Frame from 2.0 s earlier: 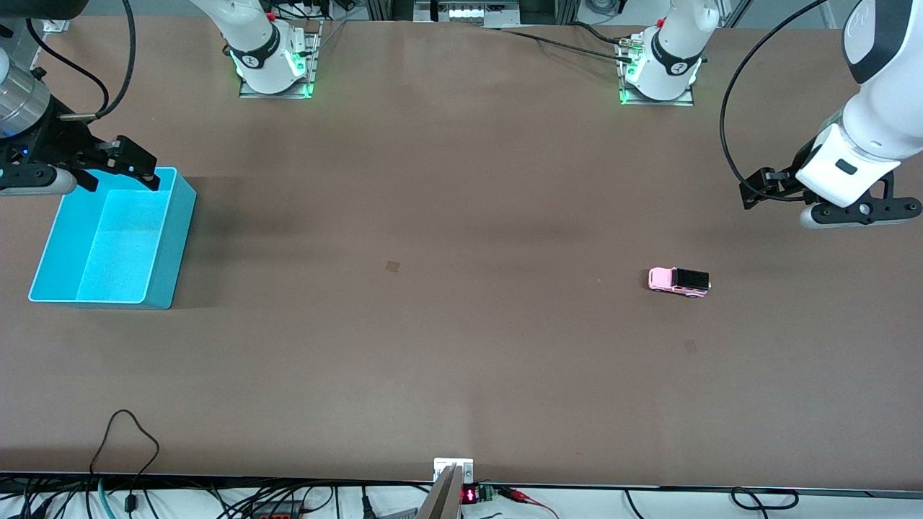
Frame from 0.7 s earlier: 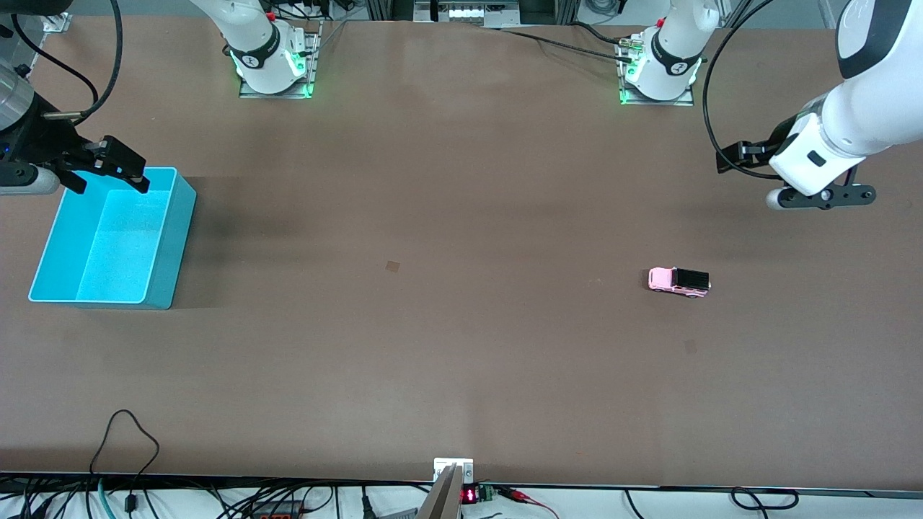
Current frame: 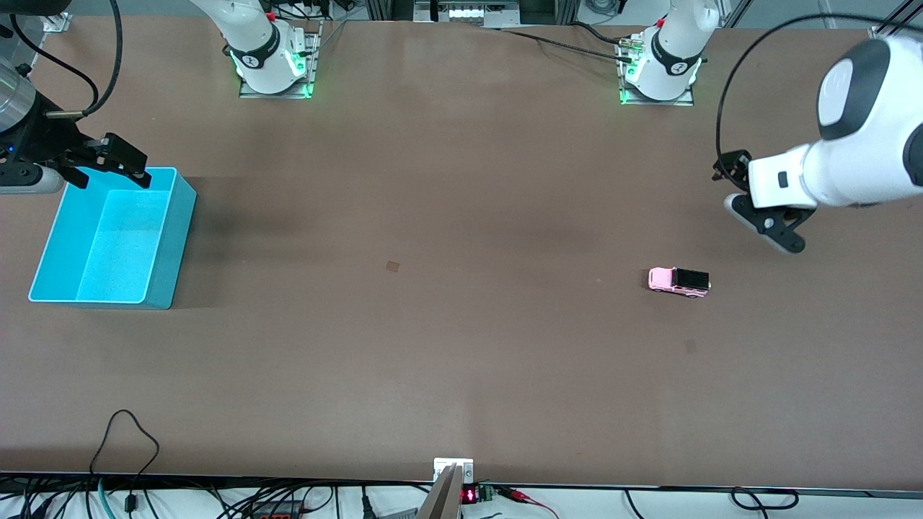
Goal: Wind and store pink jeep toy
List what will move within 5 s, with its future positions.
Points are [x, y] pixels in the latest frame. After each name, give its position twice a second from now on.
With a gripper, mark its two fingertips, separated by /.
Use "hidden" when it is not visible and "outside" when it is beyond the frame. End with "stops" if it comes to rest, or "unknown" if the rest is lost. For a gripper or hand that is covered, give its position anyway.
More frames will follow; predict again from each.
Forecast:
pink toy jeep: [679, 281] [679, 281] [679, 281] [679, 281] [679, 281] [704, 280] [746, 280] [774, 279] [770, 277] [739, 277] [683, 277]
robot's left gripper: [719, 175]/[758, 204] [714, 222]/[736, 261] [694, 253]/[701, 291] [688, 260]/[692, 294] [689, 266]/[692, 286] [703, 266]/[706, 286] [766, 267]/[770, 286] [793, 266]/[797, 286] [800, 251]/[804, 290] [804, 239]/[814, 283] [763, 227]/[793, 264]

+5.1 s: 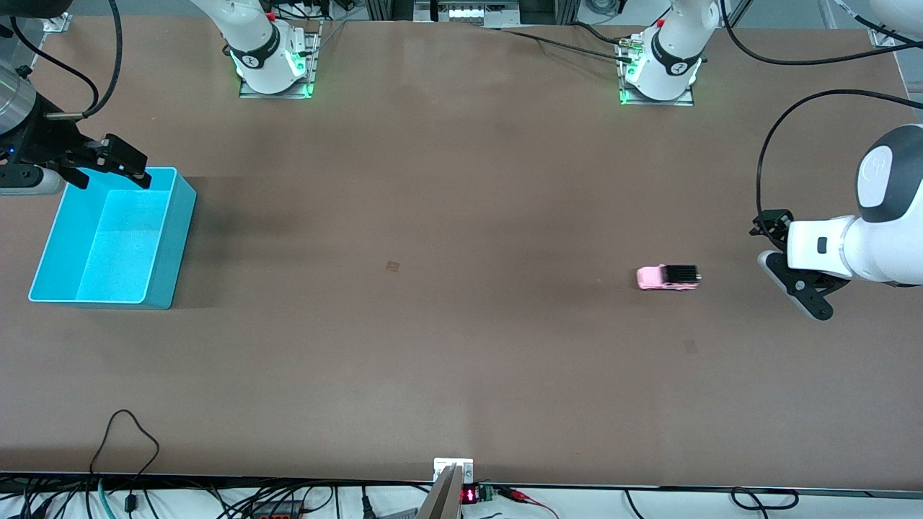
pink toy jeep: [668, 277] [583, 276] [489, 275] [396, 272] [317, 270] [257, 267] [221, 265] [206, 265] stops
robot's left gripper: [757, 230]/[791, 265] [739, 227]/[794, 242] [779, 201]/[838, 202] [761, 197]/[819, 198] [754, 196]/[812, 198] stops
robot's right gripper: [96, 189]/[151, 188] [96, 189]/[151, 188] [97, 190]/[151, 188] [97, 190]/[152, 189] [105, 195]/[158, 194] [129, 205]/[178, 191] [165, 231]/[201, 200] [197, 259]/[217, 222] [205, 273]/[218, 237] [204, 281]/[216, 246] [210, 275]/[216, 255]

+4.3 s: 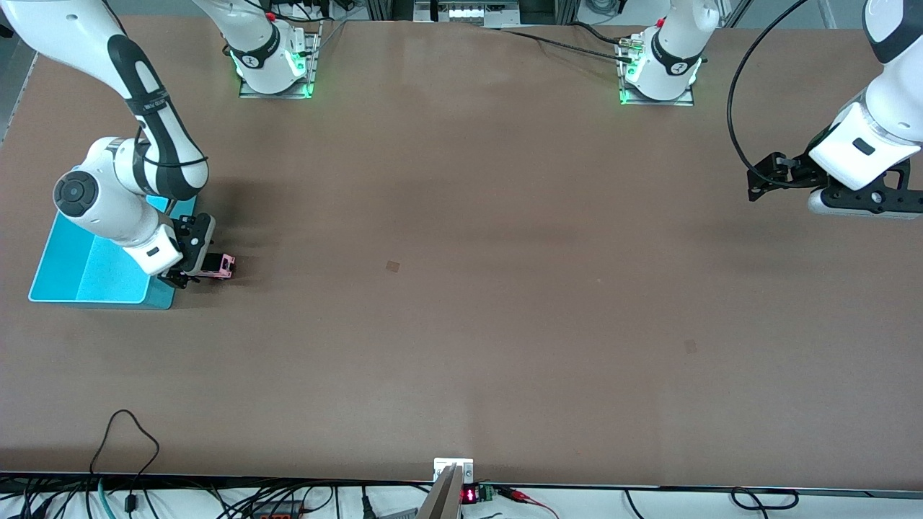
pink toy jeep: [206, 265] [205, 265] [204, 265] [199, 263] [169, 246] [141, 226] [119, 217] [127, 217] [139, 217] stops
robot's right gripper: [203, 280]/[215, 245] [208, 279]/[217, 250] [209, 277]/[214, 259] [196, 274]/[207, 256] [166, 247]/[186, 234] [132, 230]/[155, 226] [111, 222]/[133, 222] [121, 223]/[141, 224] [135, 220]/[154, 220] [109, 229]/[148, 228] [96, 233]/[142, 226]

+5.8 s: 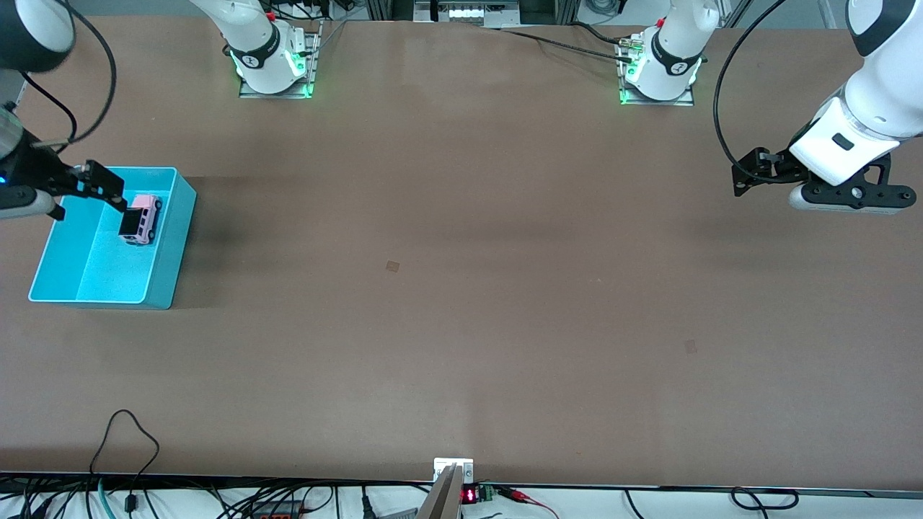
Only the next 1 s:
robot's right gripper: [75, 220]/[129, 212] [72, 192]/[128, 186] [76, 178]/[133, 172]

